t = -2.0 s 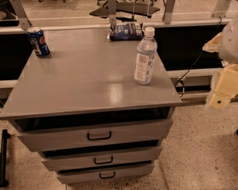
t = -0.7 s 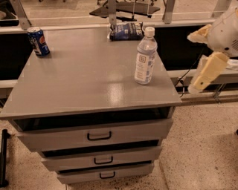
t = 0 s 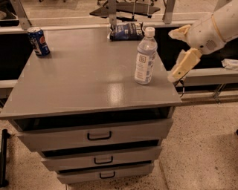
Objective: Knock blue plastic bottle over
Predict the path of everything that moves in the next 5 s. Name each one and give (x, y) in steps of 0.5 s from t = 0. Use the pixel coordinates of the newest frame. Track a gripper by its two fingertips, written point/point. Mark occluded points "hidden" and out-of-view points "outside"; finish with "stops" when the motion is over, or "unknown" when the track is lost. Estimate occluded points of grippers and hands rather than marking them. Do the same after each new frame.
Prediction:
clear plastic water bottle: (145, 58) (145, 58) (138, 58) (126, 59) (107, 64) (93, 66) (83, 64) (82, 63) (78, 61) (72, 62) (65, 63)
robot gripper with yellow fingers: (171, 79)/(169, 34) (154, 74)/(155, 35) (138, 79)/(141, 44) (122, 88)/(126, 56) (104, 100)/(107, 68) (92, 101)/(94, 68) (84, 96)/(83, 63) (79, 88)/(78, 56) (71, 82)/(74, 54) (62, 78)/(66, 57) (57, 79)/(61, 60)

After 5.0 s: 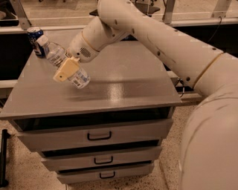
clear plastic water bottle: (65, 63) (63, 70) (61, 77) (62, 81) (69, 76) (69, 78) (70, 81) (72, 94) stops
robot gripper with yellow fingers: (57, 79)/(61, 60) (60, 86)/(63, 67) (64, 93)/(65, 73) (68, 96)/(68, 76) (73, 91)/(72, 72) (73, 92)/(72, 67) (73, 93)/(71, 62) (75, 89)/(74, 59) (80, 87)/(78, 56) (91, 81)/(88, 48) (117, 66)/(109, 31)

